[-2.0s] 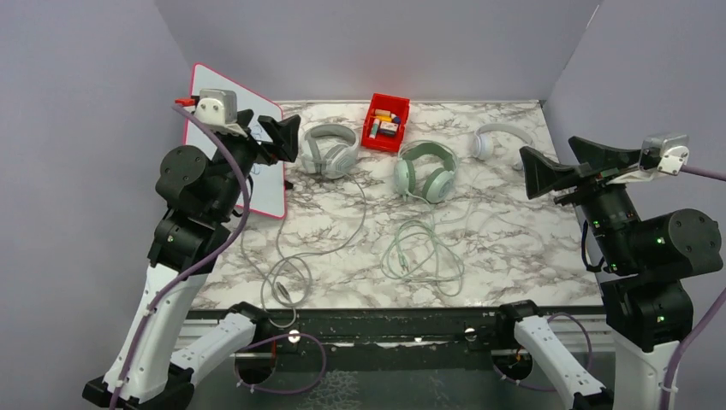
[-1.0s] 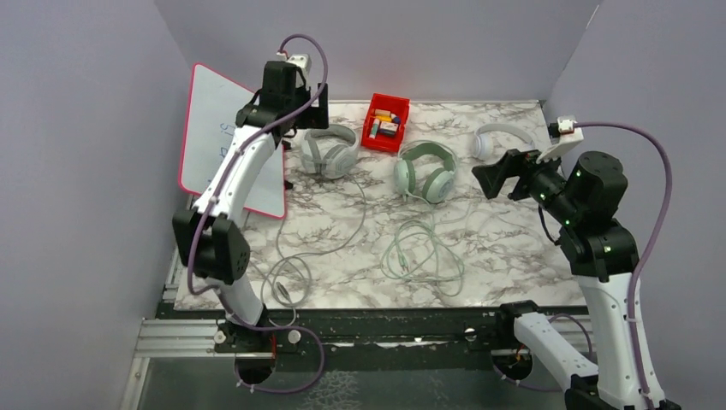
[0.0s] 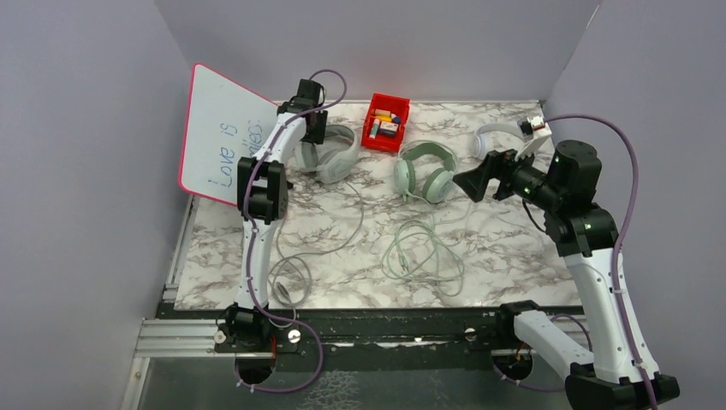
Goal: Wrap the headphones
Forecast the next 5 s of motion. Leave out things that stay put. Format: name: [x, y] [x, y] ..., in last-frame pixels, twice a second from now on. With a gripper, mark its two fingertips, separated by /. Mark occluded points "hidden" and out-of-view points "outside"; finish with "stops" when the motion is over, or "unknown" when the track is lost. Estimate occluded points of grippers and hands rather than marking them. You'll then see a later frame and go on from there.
grey-white wired headphones: [328, 154] [330, 152] [345, 152] [355, 162] [368, 171] [385, 177] [391, 207] [392, 213] [391, 208] [376, 152] [362, 97]
robot's left gripper: [303, 141]/[316, 143] [303, 131]/[304, 131] [311, 135]/[312, 135] [322, 149]/[322, 149] [329, 159]/[329, 159] [317, 160]/[338, 164] [369, 186]/[380, 208] [371, 199]/[376, 211] [365, 195]/[371, 204] [328, 134]/[336, 133] [322, 70]/[324, 65]
robot's right gripper: [456, 175]/[484, 167] [442, 181]/[463, 175] [380, 188]/[397, 177] [372, 161]/[400, 153] [372, 150]/[383, 147] [398, 153]/[405, 145] [399, 197]/[398, 187] [401, 203]/[399, 193] [398, 191]/[407, 174] [456, 149]/[473, 148] [409, 188]/[415, 180]

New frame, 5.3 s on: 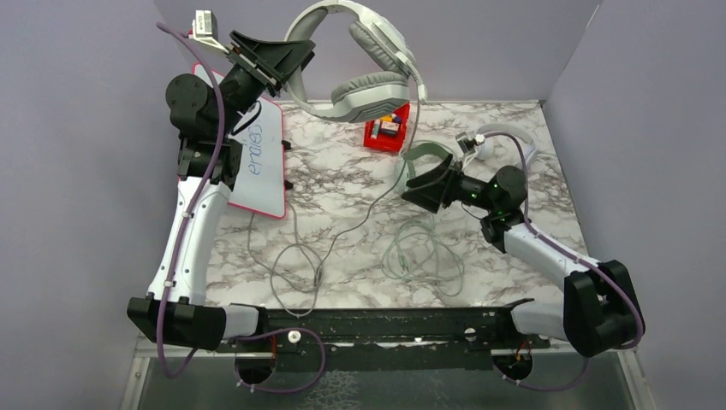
grey-white wired headphones: [353, 63] [345, 39] [337, 24] [333, 17] [333, 15] [347, 64] [367, 147] [375, 211] [370, 191] [358, 164] [351, 139]
robot's left gripper: [311, 47]/[310, 40] [296, 26]/[294, 17] [295, 20]/[292, 8] [290, 8]/outside [289, 6]/outside [295, 17]/[288, 5] [352, 122]/[350, 121] [362, 176]/[366, 176] [344, 165]/[352, 165] [330, 146]/[340, 147] [319, 118]/[331, 119]
robot's right gripper: [402, 193]/[406, 182] [373, 213]/[373, 193] [357, 201]/[360, 190] [344, 205]/[348, 197] [348, 205]/[351, 187] [350, 186]/[351, 182] [379, 131]/[379, 130] [395, 117]/[396, 116] [406, 121]/[407, 120] [395, 143]/[396, 142] [383, 151]/[384, 150]

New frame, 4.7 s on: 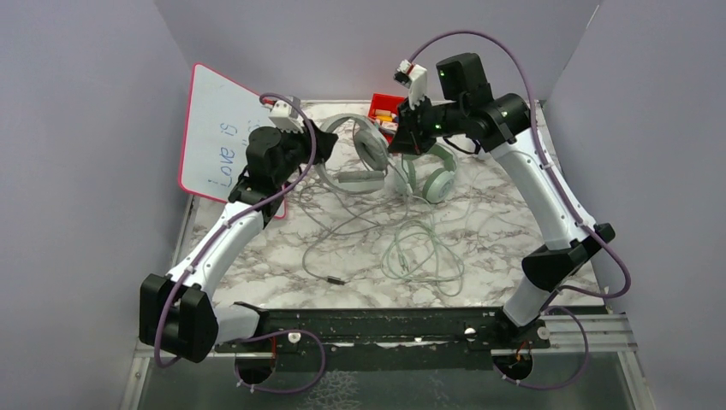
grey-white wired headphones: [352, 154] [351, 130] [353, 113] [355, 108] [359, 98] [359, 83] [345, 63] [341, 55] [340, 49] [323, 25] [259, 2]
robot's left gripper: [324, 133]/[335, 134] [320, 107]/[331, 108] [313, 97]/[325, 99] [315, 94]/[326, 94] [322, 94]/[327, 89] [315, 81]/[315, 75] [304, 68]/[302, 63] [296, 58]/[294, 53] [297, 54]/[295, 48] [275, 34]/[274, 27] outside
robot's right gripper: [388, 149]/[389, 148] [378, 151]/[380, 151] [397, 142]/[398, 142] [370, 157]/[371, 157] [349, 151]/[350, 151] [349, 159]/[352, 157] [343, 183]/[356, 167] [357, 220]/[368, 199] [362, 227]/[362, 210] [381, 220]/[381, 220] [422, 220]/[423, 220]

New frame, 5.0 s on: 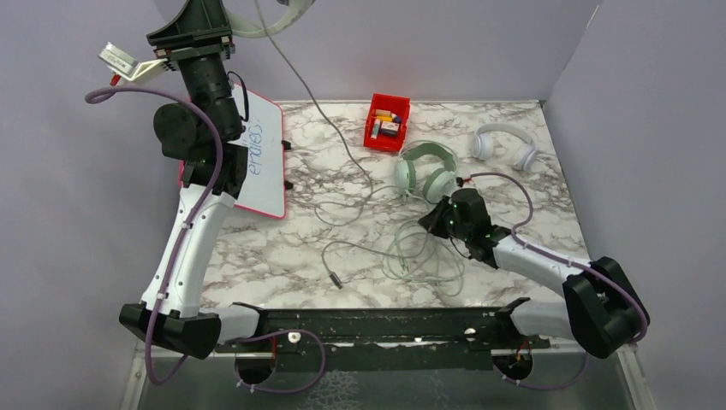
grey-white wired headphones: [259, 2] [250, 0] [271, 8] [282, 12] [286, 12] [289, 12] [302, 17] [329, 33] [368, 113] [374, 194] [365, 212]
robot's left gripper: outside outside [227, 9]/outside [239, 22]/[240, 11] [242, 22]/[243, 10] [242, 20]/[243, 8] [252, 18]/[253, 8] [280, 24]/[278, 15] [334, 80]/[331, 74] [355, 175]/[359, 173] [340, 195]/[347, 195]
robot's right gripper: [422, 220]/[422, 220] [439, 219]/[455, 223] [389, 198]/[399, 180] [325, 213]/[326, 189] [320, 214]/[322, 194] [348, 213]/[348, 212] [380, 210]/[380, 209] [385, 217]/[385, 216] [382, 176]/[382, 175] [401, 139]/[401, 139] [410, 133]/[411, 133]

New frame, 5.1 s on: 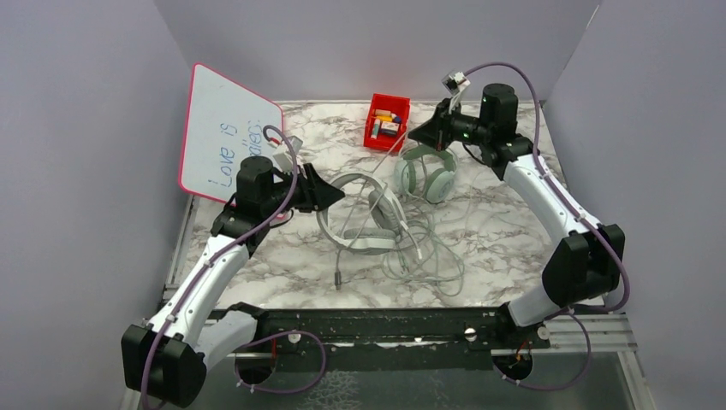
grey-white wired headphones: [363, 213] [349, 192] [343, 165] [341, 142] [339, 121] [336, 99] [323, 76] [311, 54] [299, 37] [286, 23] [276, 26]
robot's left gripper: [336, 193]/[344, 193] [316, 173]/[326, 173] [302, 142]/[312, 141] [299, 117]/[308, 117] [295, 93]/[303, 92] [288, 87]/[295, 84] [281, 76]/[285, 72] [268, 57]/[271, 53] [232, 18]/[232, 13] [222, 10]/[223, 3] [221, 28]/[222, 21]
robot's right gripper: [411, 132]/[412, 132] [405, 138]/[405, 138] [396, 151]/[396, 151] [382, 159]/[382, 159] [380, 161]/[380, 160] [368, 164]/[369, 160] [353, 175]/[358, 168] [349, 191]/[349, 190] [386, 218]/[387, 218] [404, 217]/[405, 217] [385, 211]/[395, 199]

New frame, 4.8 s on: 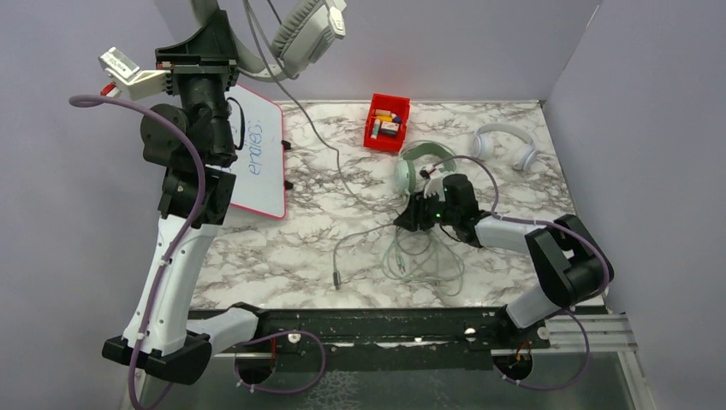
grey-white wired headphones: [272, 20] [281, 34] [281, 34] [281, 34] [287, 37] [308, 72] [339, 130] [370, 188] [361, 201] [351, 197] [340, 166]
robot's left gripper: [220, 17]/[221, 11] [234, 43]/[236, 38] [236, 45]/[238, 40] [234, 44]/[236, 39] [236, 48]/[238, 42] [254, 50]/[257, 45] [323, 96]/[326, 93] [339, 171]/[342, 170] [328, 204]/[332, 203] [313, 186]/[318, 186] [295, 153]/[300, 153]
robot's right gripper: [394, 221]/[403, 217] [367, 206]/[371, 184] [336, 225]/[338, 206] [337, 211]/[338, 210] [367, 222]/[368, 221] [387, 217]/[387, 217] [388, 187]/[388, 187] [402, 154]/[402, 154] [405, 139]/[405, 139] [403, 131]/[404, 131] [383, 140]/[383, 140]

